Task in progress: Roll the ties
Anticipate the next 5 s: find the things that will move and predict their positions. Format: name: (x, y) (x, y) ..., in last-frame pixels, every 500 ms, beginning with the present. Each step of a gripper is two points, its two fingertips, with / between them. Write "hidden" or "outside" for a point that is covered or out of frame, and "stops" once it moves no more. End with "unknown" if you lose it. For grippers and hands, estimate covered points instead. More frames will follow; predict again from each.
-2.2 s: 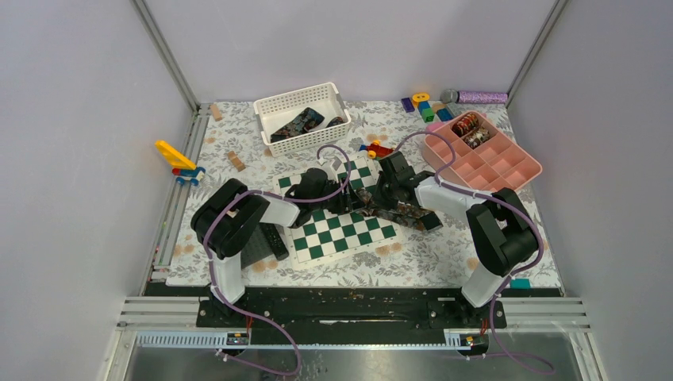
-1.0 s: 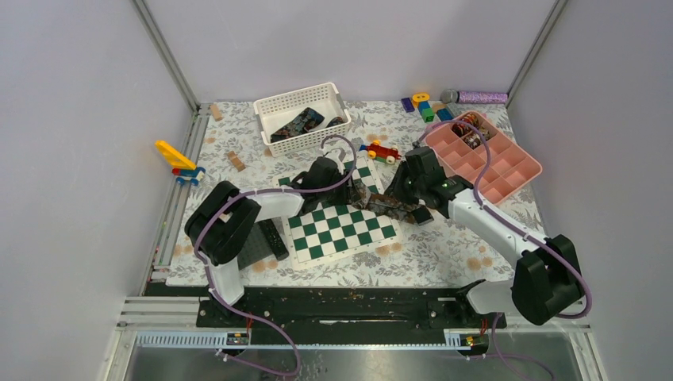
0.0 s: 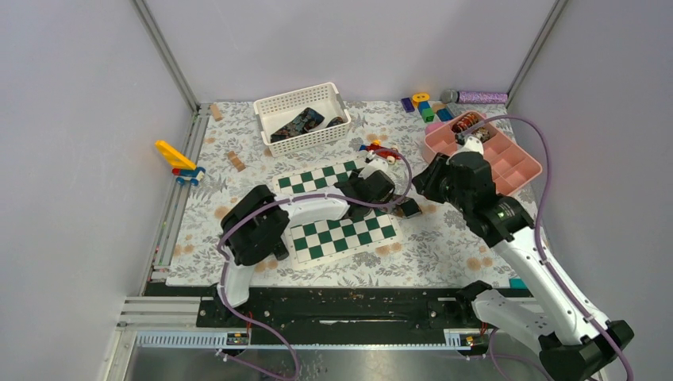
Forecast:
robot's left gripper: (348, 192)/(358, 196) (350, 192)/(359, 197) (355, 195)/(367, 203) (362, 198)/(377, 208) (367, 199)/(383, 210) (367, 199)/(384, 210) (366, 191)/(385, 202) (339, 183)/(362, 187) (341, 182)/(362, 184) (346, 187)/(367, 187) (348, 192)/(366, 192)
robot's right gripper: (413, 179)/(420, 181) (423, 172)/(430, 174) (424, 172)/(432, 174) (426, 172)/(434, 174) (424, 173)/(432, 175) (429, 156)/(437, 158) (446, 149)/(454, 152) (421, 157)/(428, 160) (381, 190)/(384, 192) (370, 197)/(374, 199) (374, 199)/(378, 201)

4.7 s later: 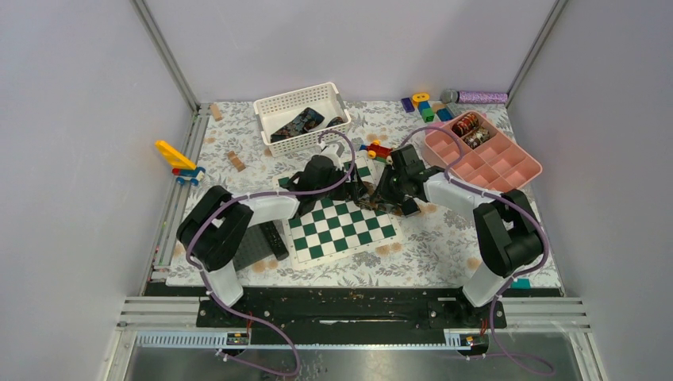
robot's left gripper: (347, 189)/(367, 189) (349, 194)/(367, 195) (353, 194)/(371, 194) (358, 195)/(373, 194) (359, 195)/(373, 194) (359, 195)/(373, 194) (359, 195)/(373, 194) (359, 198)/(373, 197) (345, 179)/(362, 177) (298, 166)/(319, 161) (292, 174)/(313, 168)
robot's right gripper: (372, 199)/(376, 201) (375, 199)/(379, 200) (376, 199)/(379, 200) (376, 202)/(379, 203) (376, 192)/(381, 194) (378, 198)/(381, 200) (378, 199)/(382, 201) (379, 198)/(385, 201) (372, 172)/(396, 171) (363, 194)/(380, 179) (362, 200)/(374, 178)

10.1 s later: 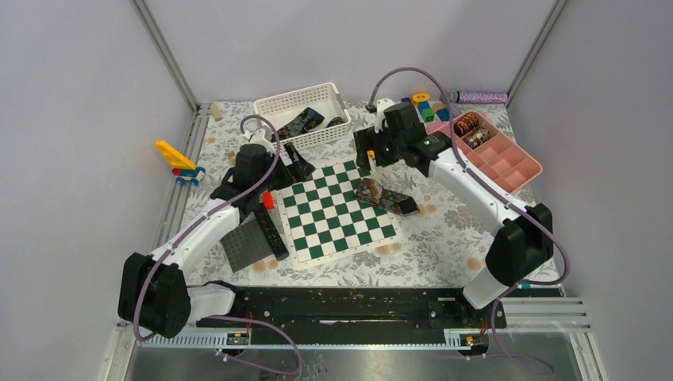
robot's left gripper: (290, 176)/(313, 168) (320, 185)/(344, 180) (332, 183)/(351, 178) (340, 182)/(357, 179) (351, 188)/(368, 187) (356, 191)/(372, 190) (361, 192)/(375, 191) stops
robot's right gripper: (358, 163)/(382, 153) (373, 189)/(384, 193) (373, 189)/(377, 192) (376, 193)/(378, 195) (379, 194)/(380, 195) (381, 197)/(382, 197) (384, 200)/(385, 200) (387, 202)/(387, 202) (385, 195)/(385, 195) stops

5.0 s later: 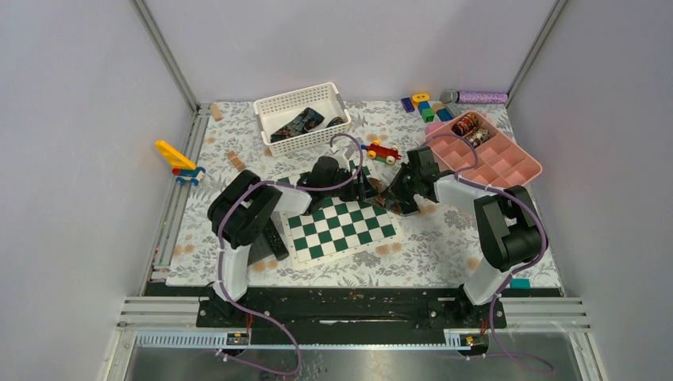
dark floral tie: (388, 197) (388, 197) (388, 197) (379, 192) (368, 188) (358, 185) stops
green and white checkered mat: (334, 212) (334, 212) (334, 212) (329, 210) (324, 208) stops
robot's left gripper: (365, 194)/(379, 193) (368, 194)/(377, 193) (366, 194)/(375, 194) (356, 189)/(365, 190) (342, 182)/(352, 184) (334, 175)/(343, 178) (332, 172)/(340, 177) (334, 171)/(347, 180) (341, 171)/(356, 183) (346, 173)/(362, 185) (357, 178)/(374, 190)
robot's right gripper: (383, 195)/(383, 195) (384, 195)/(385, 195) (398, 186)/(399, 187) (402, 194)/(403, 195) (405, 193)/(406, 194) (406, 193)/(407, 194) (411, 190)/(412, 190) (420, 190)/(422, 191) (423, 194)/(426, 195) (424, 193)/(428, 194) (427, 191)/(431, 193)

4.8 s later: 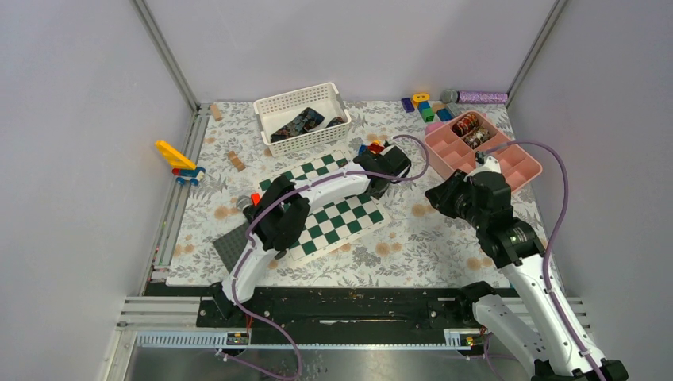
robot's left gripper: (352, 176)/(369, 188) (358, 179)/(376, 190) (348, 156)/(371, 163) (317, 165)/(339, 164) (328, 165)/(345, 165) (332, 174)/(347, 175) (332, 179)/(348, 180) stops
robot's right gripper: (427, 191)/(431, 193) (430, 184)/(435, 186) (430, 170)/(439, 173) (389, 171)/(403, 178) (364, 172)/(379, 181) (359, 173)/(375, 182) (357, 172)/(373, 181) (357, 174)/(371, 181) stops

